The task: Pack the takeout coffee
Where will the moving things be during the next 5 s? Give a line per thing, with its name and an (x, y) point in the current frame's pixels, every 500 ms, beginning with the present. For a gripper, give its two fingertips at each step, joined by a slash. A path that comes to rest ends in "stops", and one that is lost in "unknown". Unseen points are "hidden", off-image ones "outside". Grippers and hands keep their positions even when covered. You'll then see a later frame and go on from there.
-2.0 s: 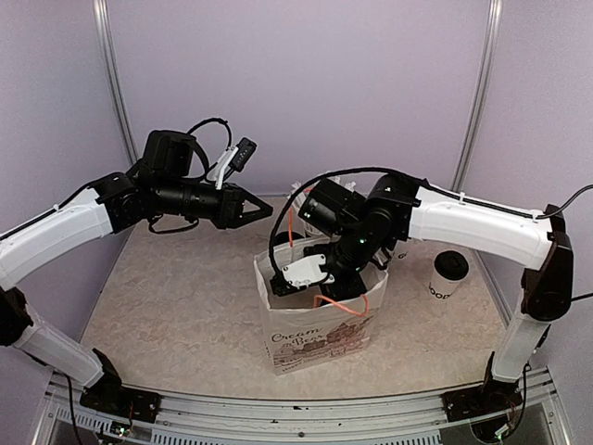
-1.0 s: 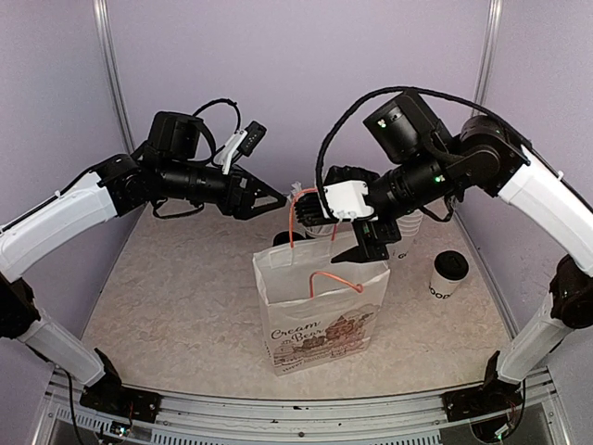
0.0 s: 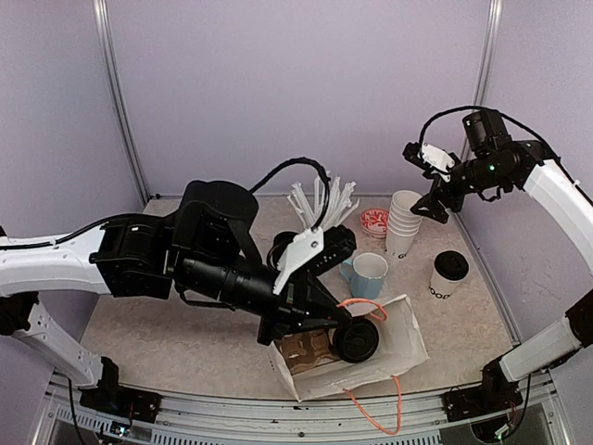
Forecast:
white paper bag with orange handles: (348, 349) (351, 383) (339, 359) (329, 317) (323, 299) (320, 291) stops
white coffee cup with black lid: (448, 274) (448, 274) (448, 274) (448, 274) (448, 274) (446, 278) (439, 292) (432, 305) (409, 334) (405, 337) (405, 337)
brown cardboard cup carrier: (324, 345) hidden (322, 333) (322, 325) hidden hidden hidden hidden hidden hidden hidden
robot's left gripper: (349, 318)/(349, 319) (368, 376)/(369, 377) (357, 333)/(358, 333) (308, 225)/(309, 225) (282, 202)/(294, 207) (262, 168)/(286, 179) (270, 168)/(295, 181) (289, 169)/(315, 186) (350, 242)/(372, 277) (399, 270)/(419, 320) (414, 306)/(433, 348)
robot's right gripper: (413, 210)/(426, 175) (419, 229)/(432, 192) (428, 232)/(442, 196) (448, 236)/(465, 222) (445, 245)/(460, 242) (439, 260)/(451, 260) (440, 271)/(449, 271) (436, 293)/(440, 291) (408, 328)/(406, 323) (415, 303)/(411, 285) (445, 266)/(452, 252)

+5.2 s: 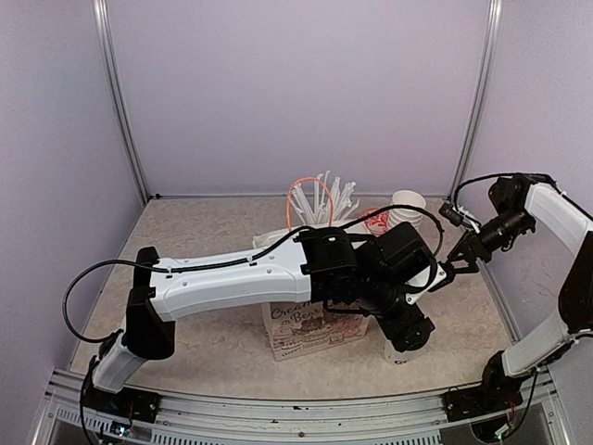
white paper bag with orange handles: (320, 291) (320, 289) (318, 285) (315, 281) stops
robot's left gripper: (402, 304)/(426, 340) (399, 309)/(423, 341) (399, 314)/(421, 342) (403, 314)/(424, 344) (402, 312)/(425, 344) (395, 304)/(423, 334) (400, 307)/(427, 337) (403, 298)/(431, 331) (396, 304)/(423, 336) (400, 309)/(422, 337) (362, 350)/(380, 384)
robot's right gripper: (443, 271)/(450, 259) (441, 277)/(448, 265) (441, 279)/(447, 267) (440, 280)/(446, 268) (440, 283)/(446, 271) stops

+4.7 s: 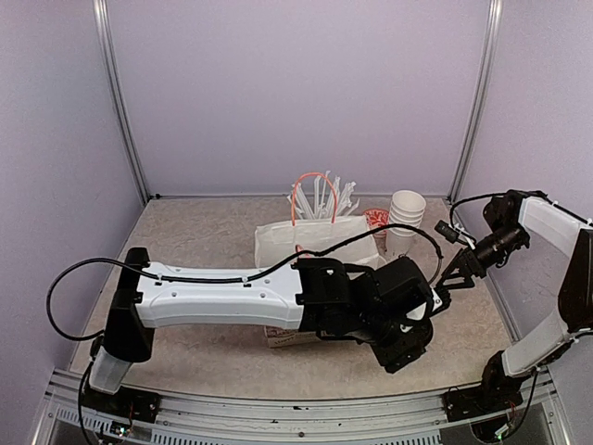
white paper bag with orange handles: (315, 281) (315, 281) (315, 281) (314, 280) (314, 280) (313, 279) (311, 280) (302, 280) (256, 273) (249, 264) (248, 265)
white coffee cup with black lid: (406, 330) (399, 328) (396, 329) (390, 328) (383, 332) (384, 329) hidden hidden (265, 351) (261, 376) (219, 347)
robot's left gripper: (398, 328)/(416, 359) (369, 325)/(396, 368) (391, 292)/(421, 325) (384, 305)/(411, 339) (374, 309)/(401, 343) (374, 300)/(405, 332) (374, 322)/(400, 358) (313, 354)/(337, 393) (241, 322)/(277, 349) (254, 355)/(287, 388) (185, 320)/(226, 328)
robot's right gripper: (439, 287)/(444, 277) (439, 292)/(443, 273) (441, 313)/(441, 293) (413, 321)/(413, 308) (398, 339)/(397, 324) (405, 331)/(405, 307) (413, 326)/(415, 303) (413, 316)/(417, 292) (415, 311)/(419, 287) (414, 307)/(418, 284) (404, 304)/(407, 280)

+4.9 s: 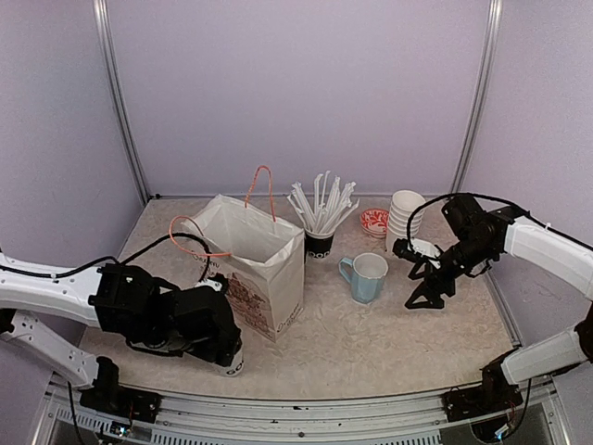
white paper bag with orange handles: (248, 265) (248, 265) (248, 265) (248, 265) (257, 262) (267, 259) (271, 257) (277, 260) (300, 272) (329, 289) (329, 291)
white coffee cup with black lid: (222, 350) (208, 337) (200, 332) stops
robot's left gripper: (200, 332)/(240, 346) (183, 317)/(225, 324) (165, 277)/(208, 275) (128, 229)/(164, 218) (148, 216)/(179, 208) (205, 243)/(234, 248) (173, 220)/(200, 216) (216, 207)/(238, 208) (231, 227)/(248, 236) (244, 257)/(263, 271) (194, 292)/(226, 304)
robot's right gripper: (407, 304)/(410, 280) (399, 301)/(401, 277) (341, 240)/(341, 207) (288, 221)/(295, 193) (274, 232)/(283, 207) (281, 234)/(290, 208) (290, 229)/(297, 205) (290, 229)/(297, 205) (294, 221)/(301, 198) (309, 225)/(315, 199) (322, 225)/(329, 189)

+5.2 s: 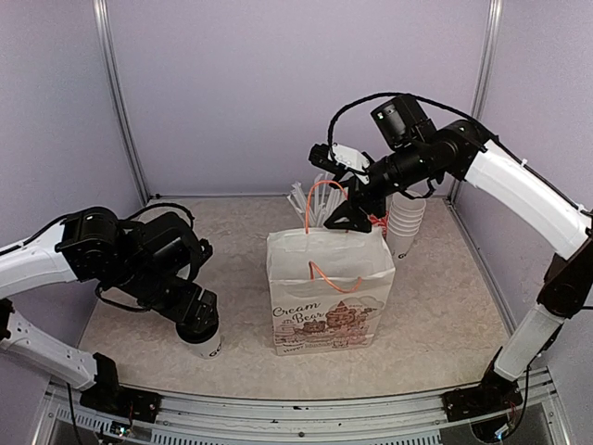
white paper bag with orange handles: (329, 291) (329, 291) (329, 291) (329, 291) (329, 291) (329, 291) (329, 291) (329, 291) (329, 291) (329, 291) (333, 308)
white coffee cup with black lid: (199, 332) (199, 332) (199, 332) (200, 332) (200, 331) (201, 331) (208, 321) (214, 216) (292, 227) (304, 259) (306, 307)
robot's left gripper: (180, 303)/(217, 320) (178, 309)/(215, 324) (177, 311)/(211, 321) (184, 314)/(216, 323) (180, 313)/(213, 323) (183, 317)/(214, 328) (188, 306)/(218, 316) (176, 215)/(206, 212) (262, 198)/(293, 204) (278, 241)/(309, 258) (281, 288)/(311, 313)
robot's right gripper: (327, 224)/(333, 187) (335, 236)/(338, 198) (334, 237)/(336, 198) (334, 245)/(336, 207) (334, 245)/(336, 207) (334, 249)/(336, 211) (342, 246)/(344, 204) (374, 227)/(376, 182) (382, 211)/(391, 172) (378, 213)/(386, 175) (378, 229)/(384, 190)

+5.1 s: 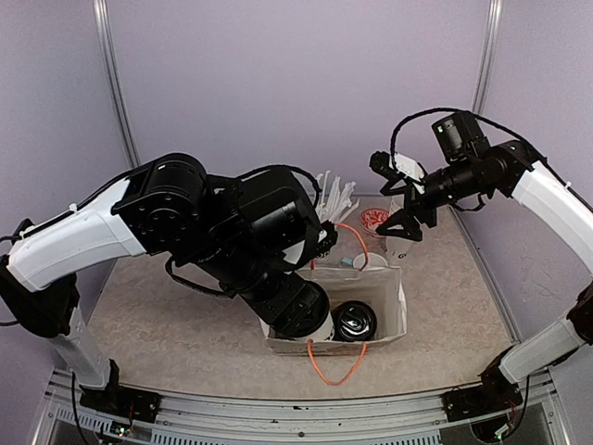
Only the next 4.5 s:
white paper bag with orange handles: (334, 311) (332, 326) (332, 328) (327, 332) (325, 333) (326, 323) (325, 315) (324, 312) stops
white coffee cup with black lid: (307, 314) (325, 340) hidden hidden hidden hidden hidden hidden hidden hidden
black-lidded coffee cup: (354, 324) (355, 337) (355, 338) (353, 340) (352, 340) (350, 330) (348, 321) stops
robot's left gripper: (283, 294)/(313, 320) (304, 319)/(333, 357) (284, 321)/(309, 360) (274, 312)/(299, 351) (280, 310)/(301, 346) (288, 310)/(307, 345) (287, 302)/(307, 335) (284, 300)/(304, 333) (285, 296)/(311, 340) (285, 283)/(314, 328)
robot's right gripper: (378, 231)/(384, 192) (377, 237)/(381, 199) (376, 247)/(378, 211) (370, 256)/(372, 222) (368, 262)/(367, 228) (367, 268)/(364, 235) (366, 269)/(362, 236) (366, 270)/(362, 237) (368, 272)/(364, 239) (370, 274)/(365, 241)

